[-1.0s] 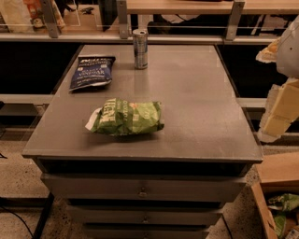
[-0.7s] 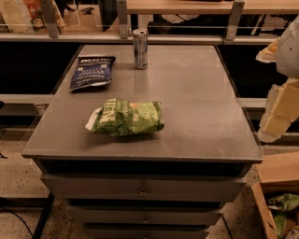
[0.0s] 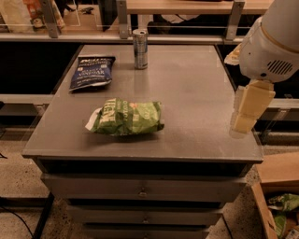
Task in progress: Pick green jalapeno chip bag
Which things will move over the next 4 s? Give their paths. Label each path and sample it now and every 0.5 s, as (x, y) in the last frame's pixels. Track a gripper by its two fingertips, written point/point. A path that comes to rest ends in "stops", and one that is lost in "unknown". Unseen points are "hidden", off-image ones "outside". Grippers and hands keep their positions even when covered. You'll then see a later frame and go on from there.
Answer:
green jalapeno chip bag: (126, 118) (126, 118) (126, 118) (126, 118) (126, 118) (127, 119) (128, 122) (134, 124) (141, 117)
robot gripper: (237, 135)/(226, 62) (201, 137)/(186, 66) (169, 140)/(149, 74) (157, 141)/(140, 81) (145, 141)/(131, 88) (136, 140)/(126, 97) (133, 135)/(128, 110) (135, 132)/(132, 113) (142, 122)/(139, 106)

